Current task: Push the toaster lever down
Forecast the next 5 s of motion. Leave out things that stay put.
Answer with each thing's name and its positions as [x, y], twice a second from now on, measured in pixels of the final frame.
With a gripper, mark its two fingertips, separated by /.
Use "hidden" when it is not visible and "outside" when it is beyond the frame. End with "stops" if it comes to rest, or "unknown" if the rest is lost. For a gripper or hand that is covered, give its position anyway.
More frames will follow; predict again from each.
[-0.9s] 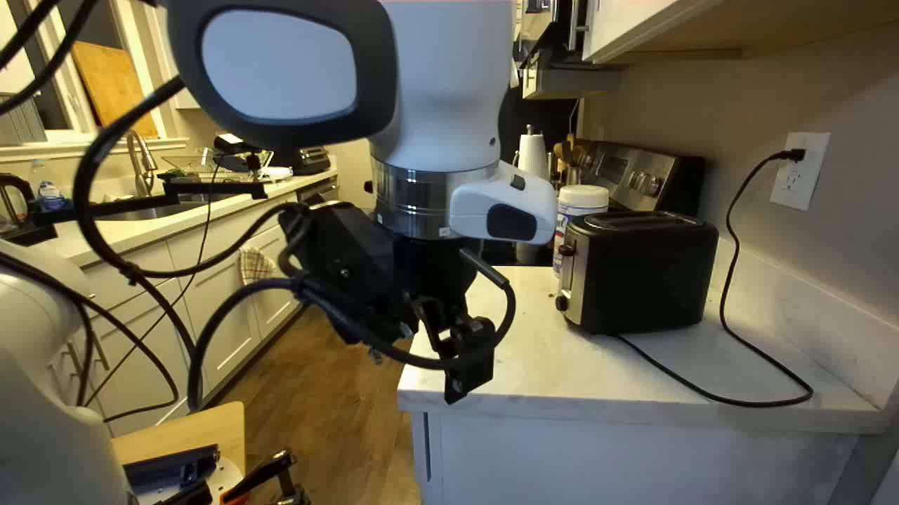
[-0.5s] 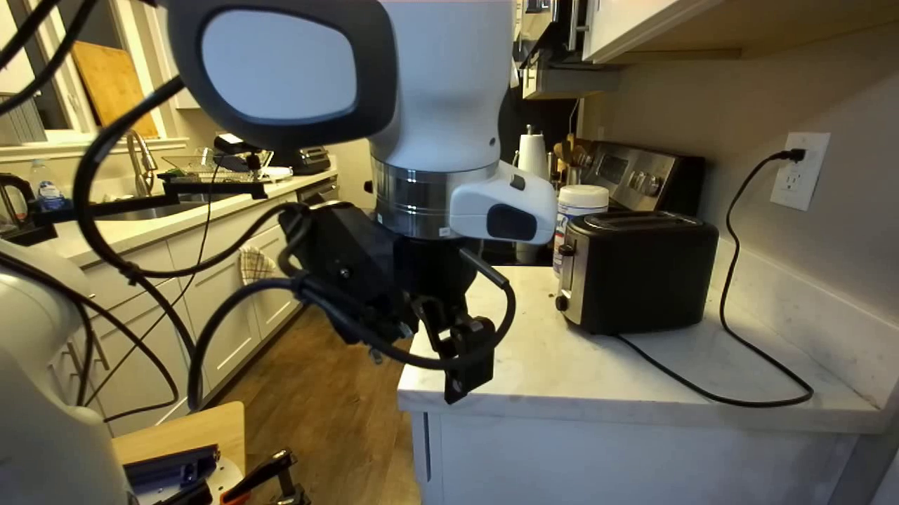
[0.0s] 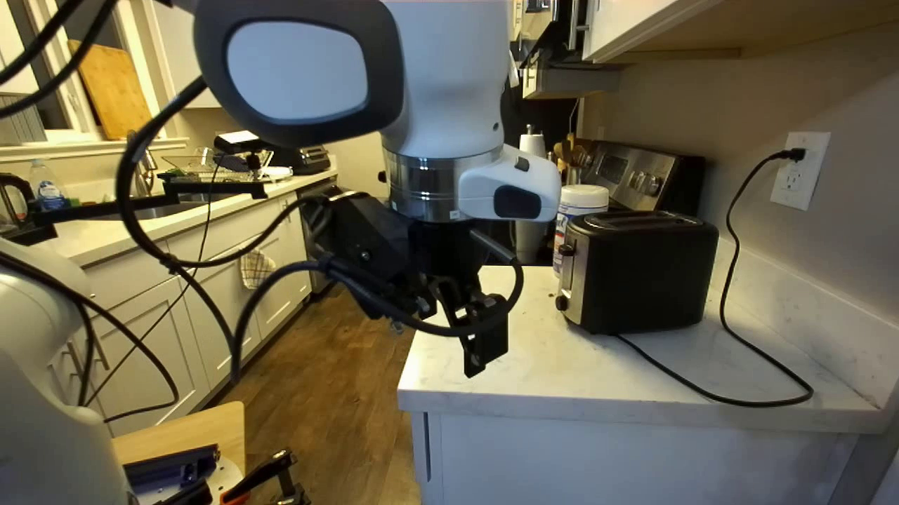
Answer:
black toaster lever: [566, 250] [566, 250] [566, 250] [566, 250] [566, 250] [566, 251] [566, 254] [566, 264] [564, 282] stops
gripper: [471, 373]/[429, 321] [516, 298]/[476, 265] [546, 254]/[521, 236] [558, 230]/[552, 226] [557, 239]/[556, 238] [567, 248]/[567, 248] [566, 247]/[566, 247] [565, 259]/[565, 259] [567, 284]/[567, 284] [565, 288]/[565, 288] [560, 289]/[560, 288]

